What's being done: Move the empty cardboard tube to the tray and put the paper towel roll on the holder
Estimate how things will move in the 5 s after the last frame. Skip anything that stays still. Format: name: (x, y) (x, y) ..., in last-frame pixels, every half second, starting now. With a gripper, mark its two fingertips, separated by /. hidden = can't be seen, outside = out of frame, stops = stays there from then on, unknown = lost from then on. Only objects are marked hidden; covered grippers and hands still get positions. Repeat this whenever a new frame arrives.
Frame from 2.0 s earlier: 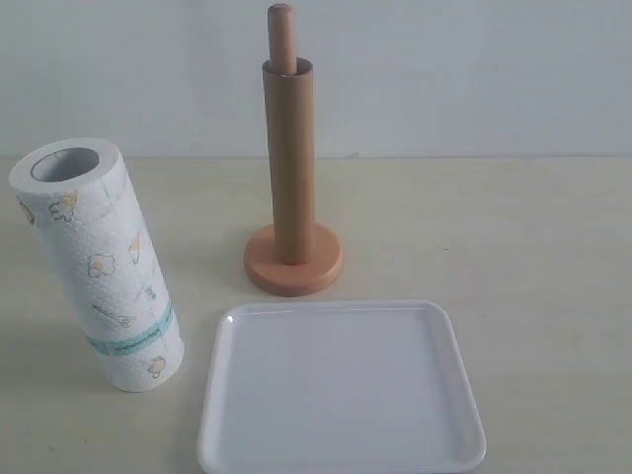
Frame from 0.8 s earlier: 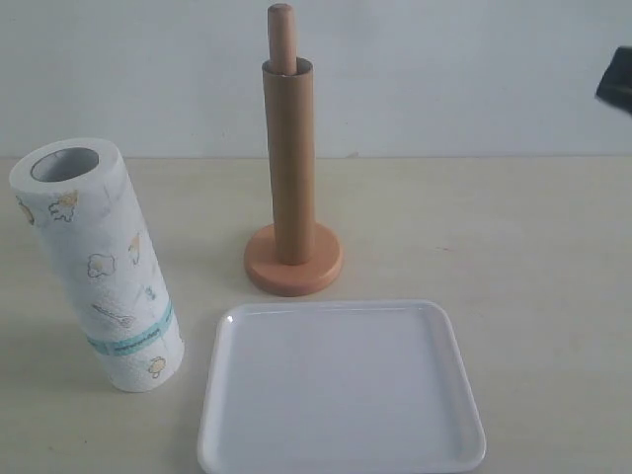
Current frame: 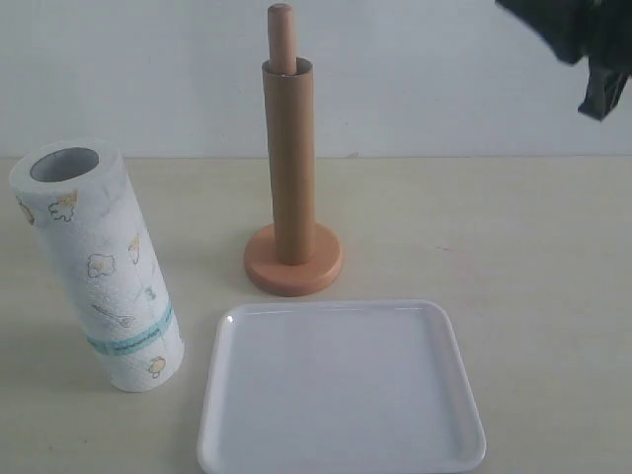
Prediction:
robot's right gripper: outside outside outside (483, 44)/(483, 44) (354, 152)/(355, 152) (302, 147)/(331, 136) (324, 141)/(355, 139) (331, 175)/(363, 176) (337, 152)/(371, 149) (279, 169)/(345, 149) (263, 182)/(323, 167)

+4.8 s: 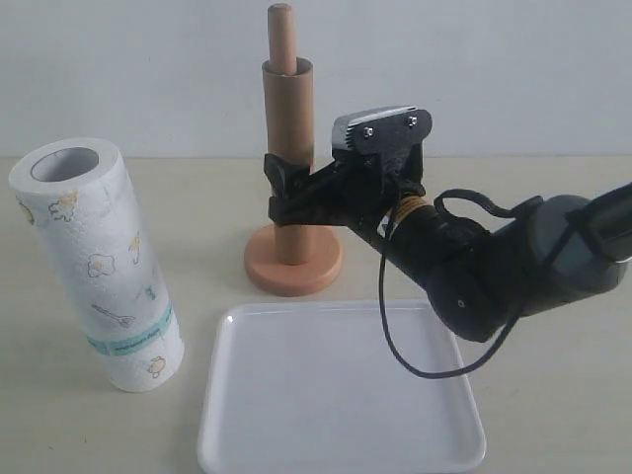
brown cardboard tube: (291, 164) (291, 164) (290, 164) (289, 160) (289, 100) (290, 25) (333, 6) (407, 7) (420, 21) (421, 76) (416, 197)
robot's right gripper: (269, 165)/(332, 150) (261, 181)/(321, 159) (254, 167)/(314, 146) (267, 185)/(306, 170) (262, 127)/(305, 112) outside outside outside outside (421, 122)/(450, 55) (413, 236)/(418, 177)

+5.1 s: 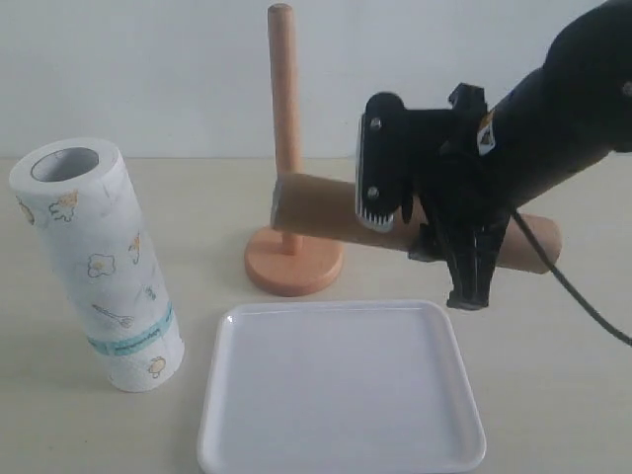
brown cardboard tube: (415, 223) (379, 288) (367, 320) (346, 361) (334, 361) (336, 364) (331, 367) stops
robot's right gripper: (415, 257)/(415, 200) (386, 322)/(378, 265) (371, 351)/(367, 298) (352, 392)/(345, 337) (342, 393)/(336, 339) (343, 395)/(337, 340) (343, 407)/(337, 333) (347, 390)/(342, 309) (356, 306)/(361, 217) (408, 201)/(410, 195) (411, 200)/(412, 197)

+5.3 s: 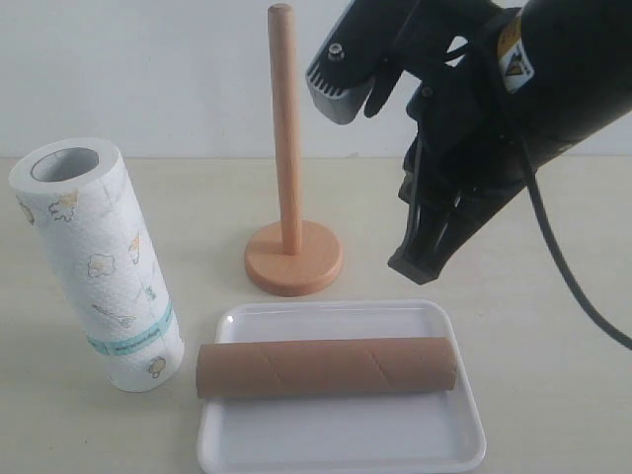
robot's right gripper: (410, 200)/(412, 196) (413, 187)/(415, 183) (556, 35)/(560, 34) outside outside outside outside outside stops

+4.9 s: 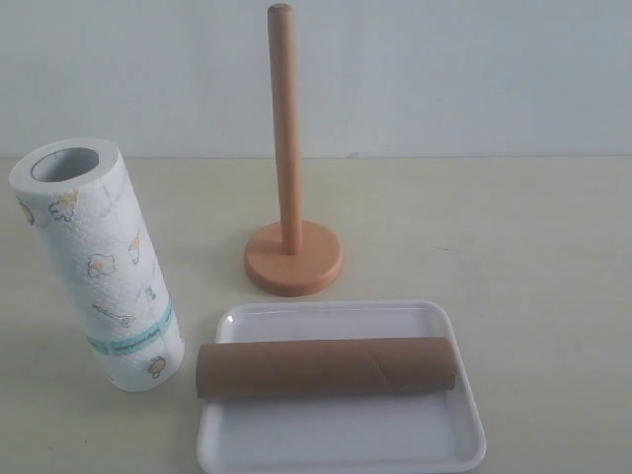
printed paper towel roll: (102, 265) (102, 265) (102, 265) (102, 265) (102, 265) (102, 265) (102, 265) (102, 265) (102, 265) (104, 263) (115, 255)
robot's left gripper: outside outside outside outside outside outside outside/(3, 191) outside/(54, 270) outside/(75, 278) (41, 239)/(114, 266) (112, 233)/(170, 258)

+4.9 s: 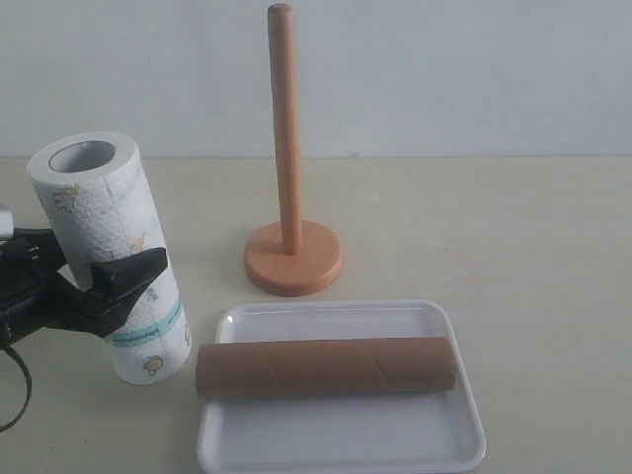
printed paper towel roll: (116, 258) (115, 242) (39, 59) hidden hidden hidden (276, 1) (275, 4) (274, 6) (272, 9) (269, 14)
robot's left gripper: (102, 231)/(164, 257) (118, 216)/(171, 242) outside/(69, 15) outside outside outside outside outside outside outside outside

